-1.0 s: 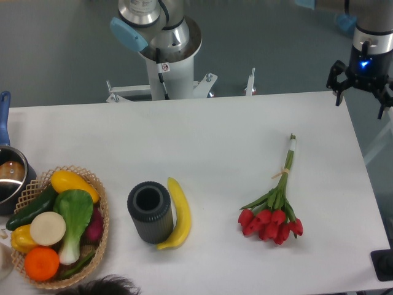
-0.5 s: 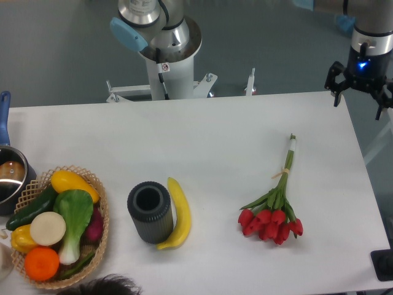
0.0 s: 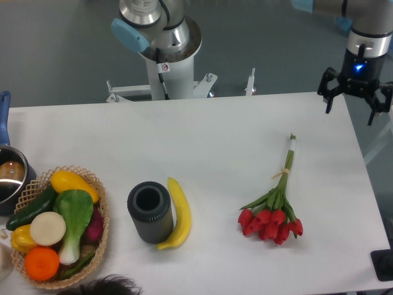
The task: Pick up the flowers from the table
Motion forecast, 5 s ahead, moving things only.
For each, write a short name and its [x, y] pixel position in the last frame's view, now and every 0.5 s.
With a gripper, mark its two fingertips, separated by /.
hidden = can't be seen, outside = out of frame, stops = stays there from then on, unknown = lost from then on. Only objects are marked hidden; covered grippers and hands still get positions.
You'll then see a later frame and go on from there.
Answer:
gripper: [367, 124]/[328, 113] [361, 127]/[322, 120] [345, 150]/[308, 141] [328, 170]/[293, 161] [318, 178]/[286, 168] [305, 188]/[273, 175] [297, 195]/[267, 181] [296, 200]/[267, 185] [293, 203]/[264, 188] [288, 204]/[265, 192] [282, 205]/[265, 196]

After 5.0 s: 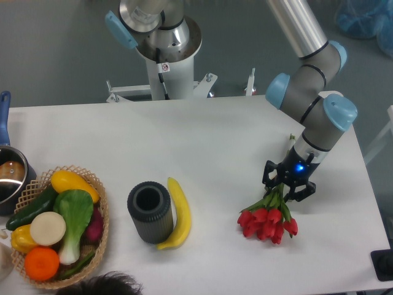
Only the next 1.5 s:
bouquet of red tulips: [273, 202] [271, 200] [271, 190] [281, 178]
gripper: [282, 205]/[265, 196] [279, 203]/[264, 195] [279, 192]/[262, 184] [285, 184]/[266, 176]

